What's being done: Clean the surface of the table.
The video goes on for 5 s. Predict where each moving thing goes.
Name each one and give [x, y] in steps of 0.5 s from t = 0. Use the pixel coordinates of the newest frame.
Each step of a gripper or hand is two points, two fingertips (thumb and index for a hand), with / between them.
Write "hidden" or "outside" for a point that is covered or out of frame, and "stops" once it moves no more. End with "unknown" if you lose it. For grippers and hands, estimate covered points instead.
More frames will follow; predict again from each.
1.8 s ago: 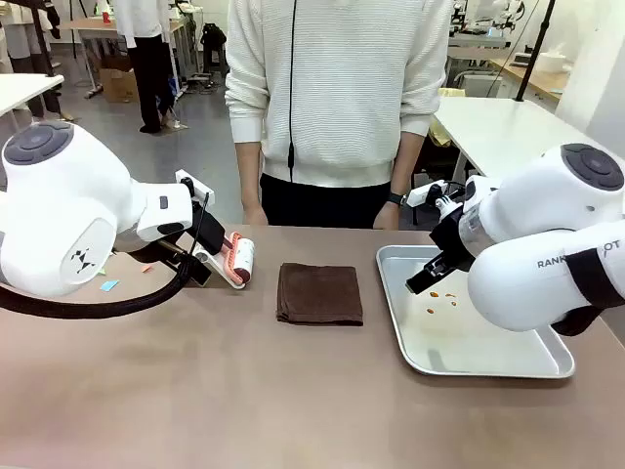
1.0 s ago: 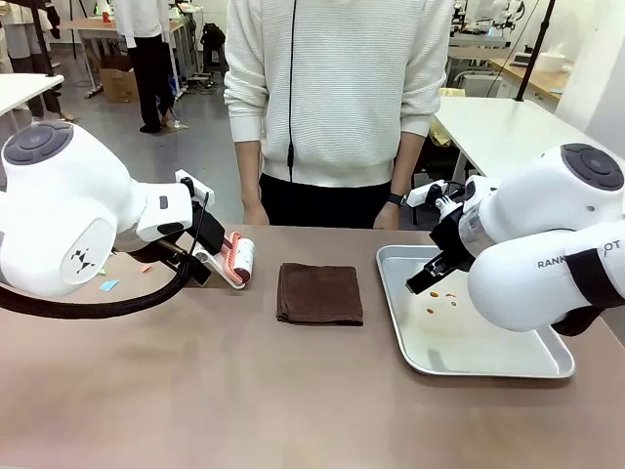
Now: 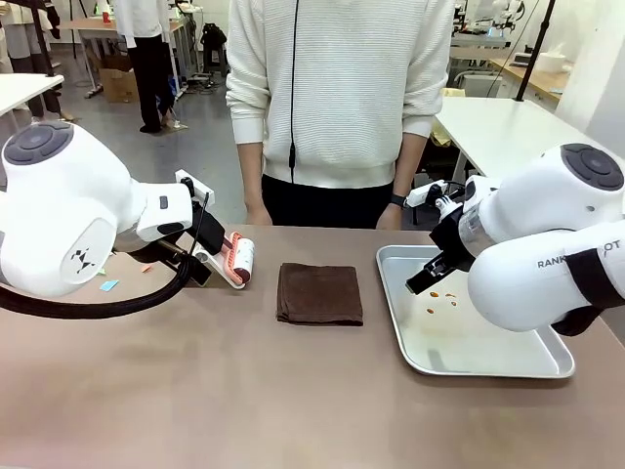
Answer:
robot's left gripper: [206, 287]/[172, 264] [213, 298]/[184, 296] [100, 215]/[81, 243] outside outside outside outside [95, 134]/[77, 166] [142, 190]/[110, 199] [186, 216]/[154, 226] [188, 215]/[155, 226]
robot's right gripper: [441, 267]/[410, 288] [457, 303]/[422, 310] [492, 280]/[479, 243] [587, 256]/[592, 206] outside [622, 273]/outside [605, 255]/[611, 207] [508, 220]/[497, 180] [408, 267]/[376, 242] [383, 307]/[345, 283] [382, 307]/[344, 283]

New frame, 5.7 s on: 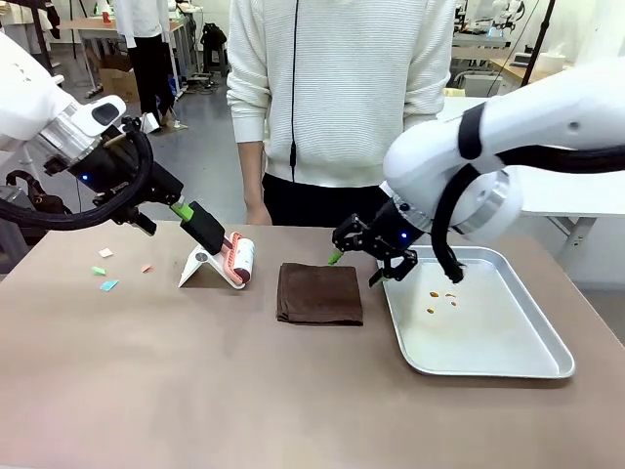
pink lint roller with black handle: [221, 244] [221, 244] [221, 244] [221, 244] [221, 244] [222, 244] [223, 239] [207, 216] [192, 194] [167, 179] [104, 192]
brown cloth: [319, 294] [319, 294] [319, 294] [319, 294] [319, 294] [319, 294] [319, 294] [315, 286] [311, 278] [325, 273] [409, 277]
robot's left gripper: [192, 219]/[159, 232] [205, 212]/[174, 230] [213, 219]/[182, 237] [213, 220]/[183, 237] [218, 226]/[194, 240] [215, 226]/[203, 234] [213, 228]/[206, 232] [215, 223]/[208, 227] [202, 197]/[198, 204] [124, 153]/[125, 165] [11, 167]/[15, 180]
robot's right gripper: [367, 283]/[331, 260] [361, 280]/[324, 261] [360, 288]/[321, 275] [361, 294]/[321, 285] [358, 299]/[326, 292] [349, 297]/[331, 293] [341, 295]/[337, 294] [337, 295]/[333, 294] [317, 286]/[314, 283] [313, 235]/[312, 230] [388, 243]/[389, 237]

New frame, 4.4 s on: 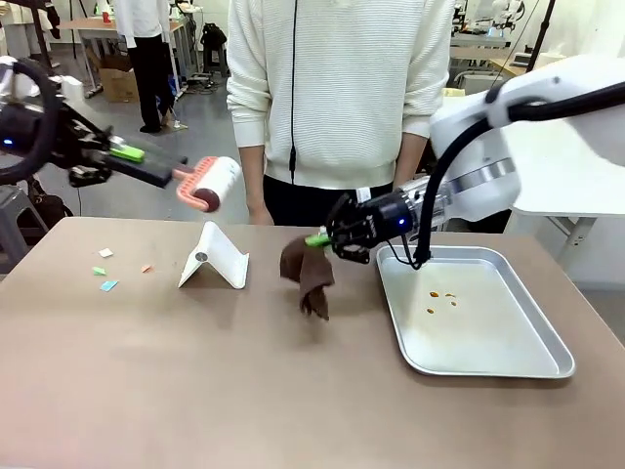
pink lint roller with black handle: [180, 176] [117, 189] [54, 203] [4, 215] [2, 219] [2, 219] [2, 219] [2, 219] [2, 219] [4, 226] [15, 241]
brown cloth: [308, 272] [392, 276] [477, 281] [548, 284] [561, 282] stops
hand on the left: [273, 234]/[264, 248] [272, 232]/[263, 247] [271, 231]/[262, 246] [271, 231]/[261, 245] [273, 232]/[264, 246] [273, 232]/[264, 246] [277, 225]/[267, 236] [198, 192]/[174, 202] [179, 196]/[150, 209] [180, 199]/[152, 213] [182, 199]/[155, 214]
robot's left gripper: [142, 159]/[142, 170] [38, 160]/[42, 173] outside outside outside outside outside outside outside outside outside
robot's right gripper: [309, 250]/[308, 245] [367, 237]/[367, 232] [477, 236]/[479, 231] [573, 263]/[576, 258] [580, 261]/[583, 256] stops

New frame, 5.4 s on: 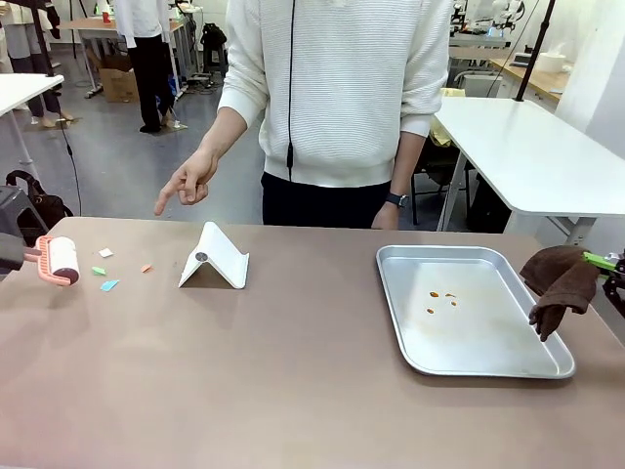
pink lint roller with black handle: [28, 257] [37, 263] [51, 265] [73, 259] [94, 254] [113, 250] [117, 240] [86, 202] [32, 198] [16, 205] [12, 211]
green paper scrap: [99, 271] [99, 271] [103, 267] [115, 258] [127, 249] [147, 245] [161, 238] [136, 194] [75, 180] [53, 185] [44, 191]
blue paper scrap: [109, 285] [109, 285] [114, 282] [124, 273] [134, 265] [151, 259] [162, 250] [134, 210] [65, 204] [39, 211] [28, 217]
hand on the left: [184, 199]/[157, 214] [182, 199]/[157, 213] [188, 203]/[165, 216] [203, 213]/[186, 227] [219, 223]/[206, 237] [230, 229]/[220, 243] [232, 229]/[222, 243] [243, 230]/[233, 244] [265, 231]/[255, 246] [273, 232]/[264, 247] [277, 233]/[267, 247]
hand on the right: [372, 234]/[380, 248] [370, 234]/[378, 248] [367, 233]/[375, 247] [362, 232]/[371, 245] [357, 230]/[366, 243] [354, 230]/[363, 243] [352, 232]/[361, 246] [350, 233]/[359, 247] [371, 234]/[379, 248] [378, 235]/[385, 249] [378, 236]/[385, 250]
robot's left gripper: outside [2, 259]/outside [17, 258]/[11, 266] [42, 256]/[36, 263] [71, 250]/[65, 257] [95, 244]/[90, 251] [102, 239]/[96, 246] [58, 194]/[55, 203] outside outside outside

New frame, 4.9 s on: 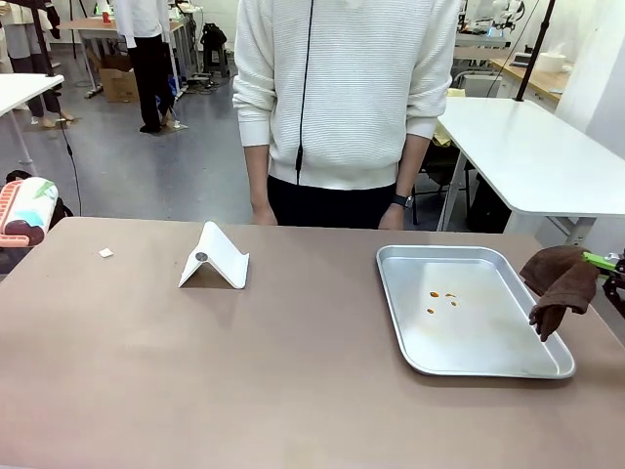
brown cloth: [560, 284] [560, 284] [560, 284] [560, 284] [551, 280] [512, 270] [488, 292] [463, 303] [438, 311] [430, 313] [451, 301]
robot's right gripper: [579, 264]/[582, 259] [579, 264]/[582, 259] [579, 264]/[582, 259] [579, 264]/[582, 259] [578, 263]/[581, 258] [520, 249]/[521, 244] [498, 275]/[497, 272] [455, 294]/[453, 290] [422, 306]/[420, 303] [416, 309]/[414, 306] [462, 292]/[461, 289]

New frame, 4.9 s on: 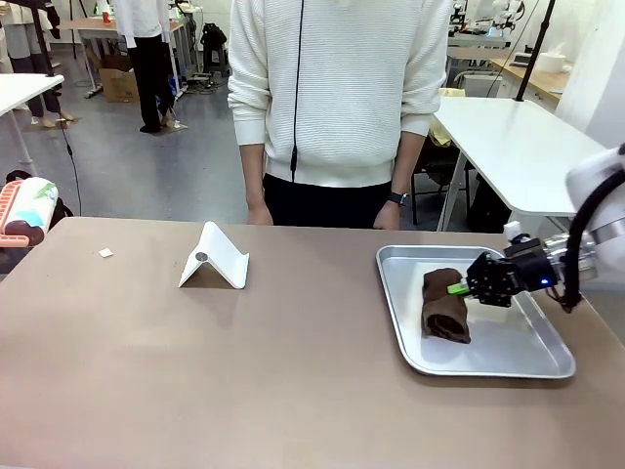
pink lint roller with black handle: [12, 211] [12, 211] [12, 211] [12, 211] [12, 211] [24, 208] [84, 194] [140, 194] [190, 214] [220, 228] [221, 234]
brown cloth: [445, 306] [474, 280] [515, 260] [588, 266] [587, 266] [571, 260] [498, 229] [429, 226] [365, 264] [328, 287] [329, 287]
green paper scrap: [44, 191] [44, 191] [44, 191] [44, 191] [44, 191] [59, 190] [134, 190] [194, 199] [231, 222] [254, 239] [255, 246]
blue paper scrap: [28, 217] [28, 217] [28, 217] [28, 217] [28, 217] [44, 216] [121, 212] [183, 217] [224, 238] [248, 253] [250, 259]
robot's left gripper: outside outside outside outside outside outside outside [130, 168]/[125, 176] [196, 196]/[189, 202] [212, 216]/[204, 220] [211, 217]/[203, 221]
robot's right gripper: [453, 296]/[451, 293] [479, 274]/[479, 270] [536, 237]/[539, 232] outside [622, 241]/outside [622, 241]/outside [563, 203]/[569, 198] [396, 206]/[397, 201] [334, 257]/[333, 253] [337, 271]/[335, 268] [336, 272]/[334, 269]

